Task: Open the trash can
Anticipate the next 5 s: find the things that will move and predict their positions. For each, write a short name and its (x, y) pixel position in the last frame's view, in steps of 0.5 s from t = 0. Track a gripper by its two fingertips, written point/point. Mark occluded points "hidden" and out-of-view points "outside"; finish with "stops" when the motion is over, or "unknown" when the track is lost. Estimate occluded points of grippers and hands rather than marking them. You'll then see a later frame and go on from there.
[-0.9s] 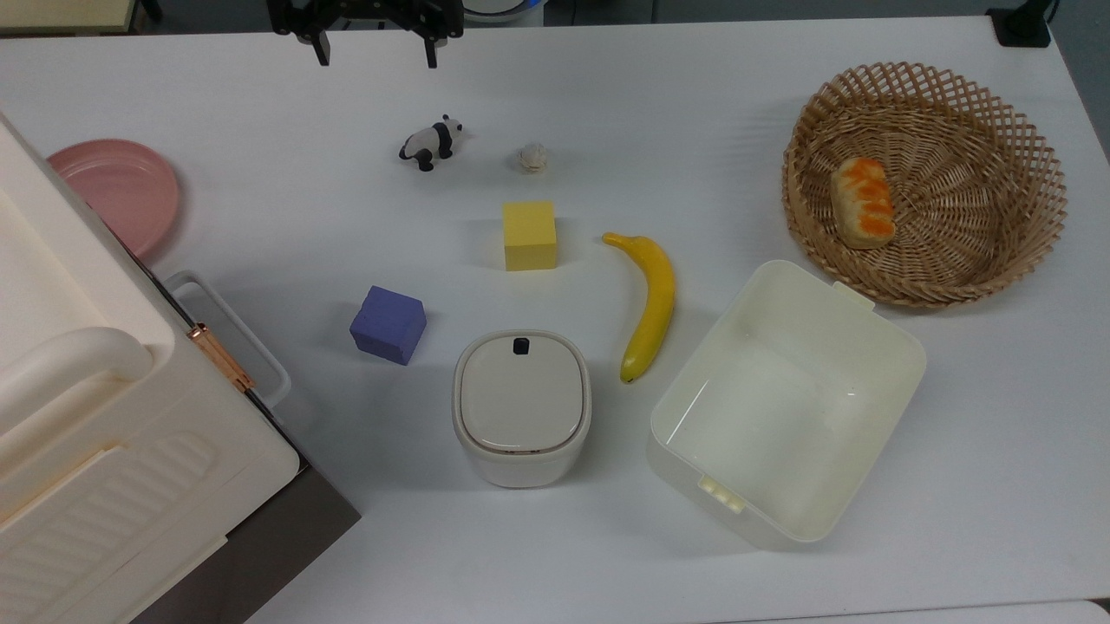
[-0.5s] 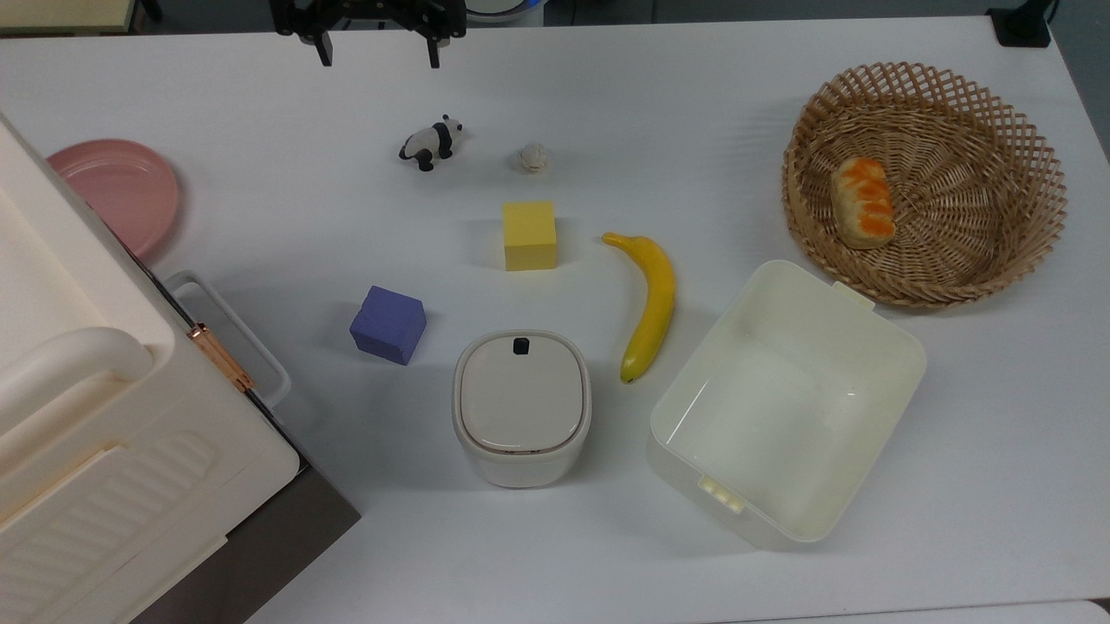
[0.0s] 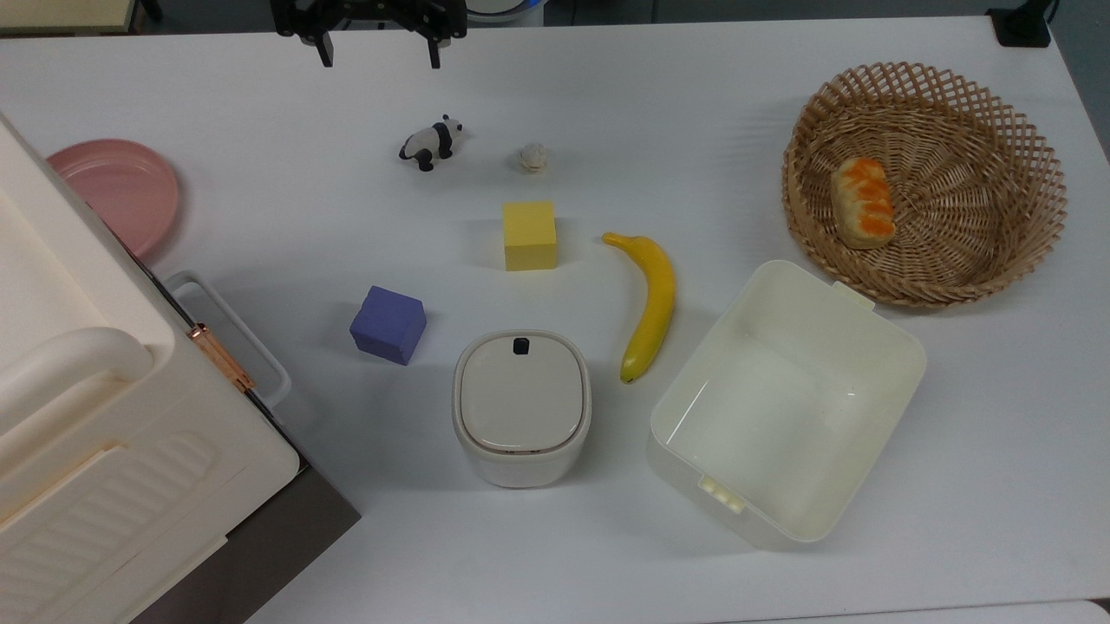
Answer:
black robot gripper: (328, 66)/(435, 68) (330, 66)/(437, 68) (330, 68)/(437, 68) (332, 72)/(438, 74) (318, 96)/(428, 97) (270, 151)/(384, 145) (310, 208)/(405, 198) (407, 282)/(460, 276) (464, 348)/(494, 347) (486, 377)/(513, 376) (504, 384)/(525, 384)

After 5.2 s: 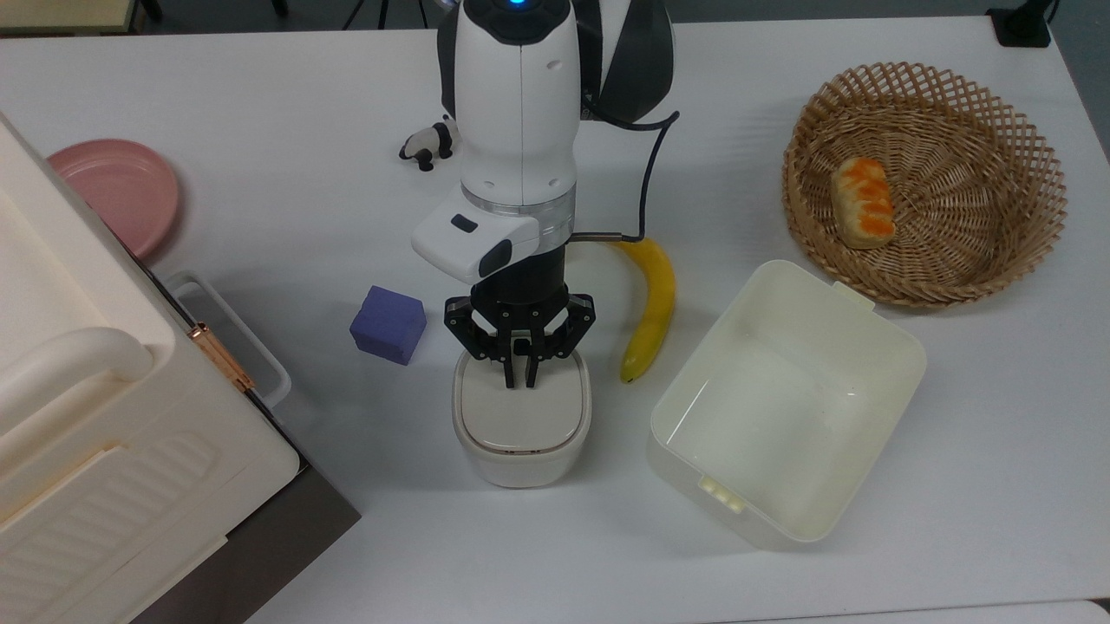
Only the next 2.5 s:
black robot gripper: (510, 387)/(529, 387) (502, 381)/(522, 380) (433, 231)/(480, 228) (379, 115)/(466, 110) (353, 80)/(460, 75) (349, 75)/(456, 71)

